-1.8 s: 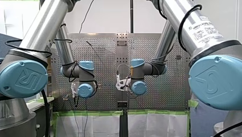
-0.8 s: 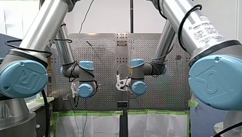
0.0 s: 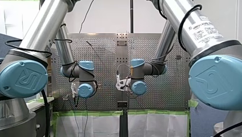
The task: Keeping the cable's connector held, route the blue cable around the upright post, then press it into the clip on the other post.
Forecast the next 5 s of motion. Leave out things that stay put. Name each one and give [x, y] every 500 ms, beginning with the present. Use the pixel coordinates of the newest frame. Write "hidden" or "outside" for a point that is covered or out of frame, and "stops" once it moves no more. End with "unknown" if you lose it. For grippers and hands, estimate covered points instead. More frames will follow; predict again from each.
thin blue cable: [91, 100] [91, 100] [91, 100] [91, 100] [91, 100] [91, 100] [90, 101] [90, 102] [89, 103] [89, 100] [88, 96]
robot's left gripper: [95, 84] [95, 84] [95, 84] [95, 84] [95, 84] [95, 83] [95, 83] [92, 86] [91, 88] [92, 84] [89, 76]
robot's right gripper: [130, 81] [130, 81] [130, 81] [130, 81] [130, 81] [130, 81] [130, 87] [130, 87] [130, 87] [129, 81] [125, 66]

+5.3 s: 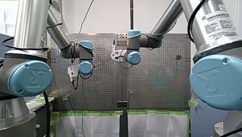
thin blue cable: [87, 92] [88, 87] [88, 83] [85, 78] [84, 74] [81, 72] [76, 75] [74, 79] [77, 82] [84, 83] [90, 84]
robot's left gripper: [89, 68] [88, 53] [85, 40] [85, 37] [82, 29] [78, 30] [78, 37] [80, 41] [82, 45] [84, 50] [85, 51]
robot's right gripper: [124, 53] [124, 45] [121, 43] [119, 34] [118, 25] [117, 27] [119, 32] [121, 37] [119, 42] [116, 52] [115, 56]

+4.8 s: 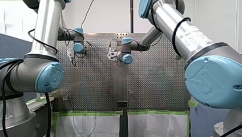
thin blue cable: [89, 84] [91, 84] [93, 84] [92, 85] [95, 85] stops
robot's right gripper: [116, 53] [115, 63] [115, 72] [117, 83] [118, 88] [119, 98] [124, 113] [128, 116] [132, 121] [136, 123] [139, 118]

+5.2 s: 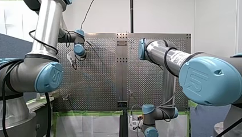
robot's left gripper: [84, 54] [84, 54] [84, 54] [84, 54] [84, 55] [84, 55] [85, 56] [84, 58] [84, 58] [85, 59] [84, 60]
robot's right gripper: [141, 120] [144, 116] [145, 100] [145, 99] [146, 104] [145, 103] [144, 105] stops

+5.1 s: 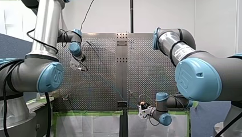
robot's left gripper: [83, 59] [82, 61] [81, 59] [81, 53] [81, 50] [82, 45] [85, 37] [82, 41] [84, 37] [85, 37] [85, 40]

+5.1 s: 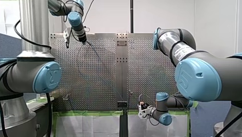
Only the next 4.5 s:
robot's left gripper: [85, 40] [85, 40] [85, 40] [84, 40] [85, 38] [92, 41] [103, 42] [106, 53] [103, 53] [100, 57]

